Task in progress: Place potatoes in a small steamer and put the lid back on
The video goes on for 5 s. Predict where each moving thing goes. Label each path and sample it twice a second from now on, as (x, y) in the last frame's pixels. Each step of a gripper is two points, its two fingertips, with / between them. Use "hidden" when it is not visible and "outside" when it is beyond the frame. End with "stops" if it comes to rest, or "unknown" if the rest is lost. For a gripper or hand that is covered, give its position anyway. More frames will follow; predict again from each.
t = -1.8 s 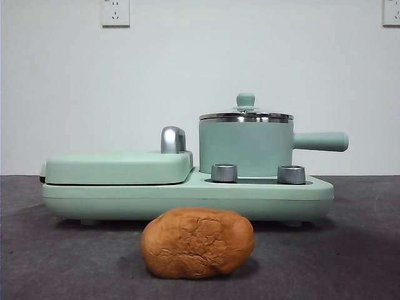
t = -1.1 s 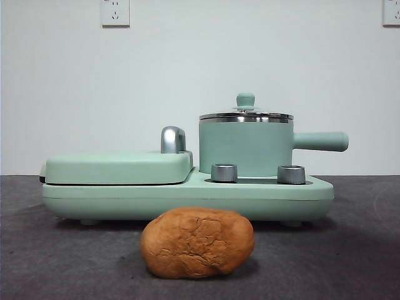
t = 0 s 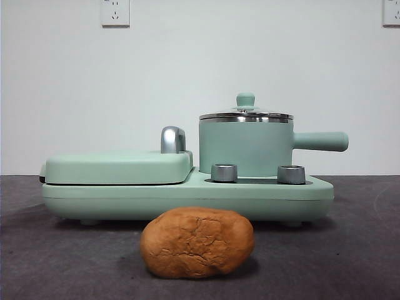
left gripper: outside outside outside (68, 3)/(82, 0) (88, 18)/(103, 12) (137, 45)/(153, 38) (194, 67)/(211, 61) (219, 80)/(237, 74) (236, 93)/(254, 89) (238, 104)/(255, 102) (241, 104)/(256, 102)
right gripper: outside outside (356, 18)/(361, 20) (344, 31)/(359, 32) (341, 33)/(363, 33) (339, 30)/(362, 32) stops

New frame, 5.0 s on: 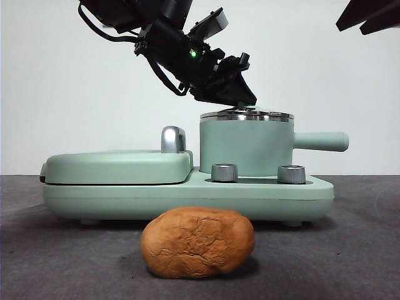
glass lid with green knob: (247, 111) (246, 108) (238, 78) (212, 46) (170, 45) (120, 53) (93, 45) (81, 38) stops
brown potato: (198, 242) (198, 242) (198, 242) (198, 242) (198, 242) (198, 242) (198, 242) (197, 243) (199, 216) (242, 99) (248, 77)
left gripper: (241, 104)/(256, 102) (239, 100)/(255, 97) (229, 66)/(247, 62) (202, 32)/(221, 27) (160, 28)/(180, 23) (110, 33)/(134, 28) (85, 24)/(110, 19) (73, 17)/(100, 12) stops
right gripper: (338, 29)/(361, 32) (339, 29)/(362, 33) (339, 29)/(362, 33) (340, 32)/(363, 36) (323, 36)/(343, 40) (284, 59)/(299, 64) (235, 136)/(250, 135) (203, 213)/(221, 205) (204, 217)/(228, 207) (242, 91)/(282, 86) (245, 69)/(277, 66)

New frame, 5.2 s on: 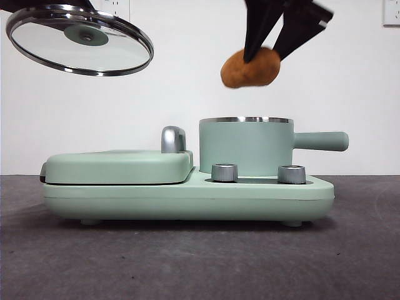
glass lid with green knob: (80, 39) (80, 39) (80, 39) (80, 39) (81, 39) (94, 38) (132, 42) (178, 53) (222, 72) (240, 90) (242, 100)
brown potato: (251, 68) (239, 114) hidden hidden hidden hidden hidden hidden hidden hidden hidden
left gripper: (72, 19)/(99, 14) (72, 19)/(99, 14) (72, 19)/(99, 14) (72, 19)/(99, 14) (74, 19)/(100, 14) (87, 18)/(112, 13) (123, 23)/(146, 18) (169, 38)/(190, 32) (215, 61)/(231, 56) (233, 82)/(248, 77) (237, 92)/(252, 88)
right gripper: (246, 61)/(275, 59) (236, 109)/(259, 106) (236, 135)/(254, 131) (233, 121)/(254, 118) (255, 63)/(279, 68) (295, 21)/(322, 30) outside outside outside outside outside

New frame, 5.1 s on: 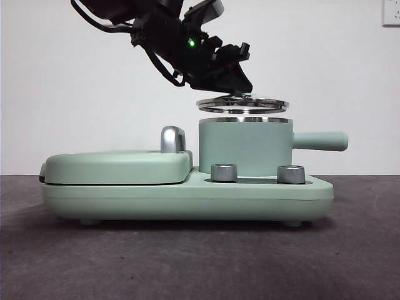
glass lid with green knob: (242, 101) (244, 110) stops
left gripper: (237, 93)/(252, 89) (238, 103)/(253, 100) (240, 105)/(255, 102) (218, 100)/(243, 95) (153, 73)/(178, 58) (83, 67)/(112, 45) (33, 55)/(63, 30) (3, 36)/(22, 10) outside outside outside
right gripper: outside outside outside outside outside outside (359, 46)/(389, 63) (369, 48)/(398, 67) stops

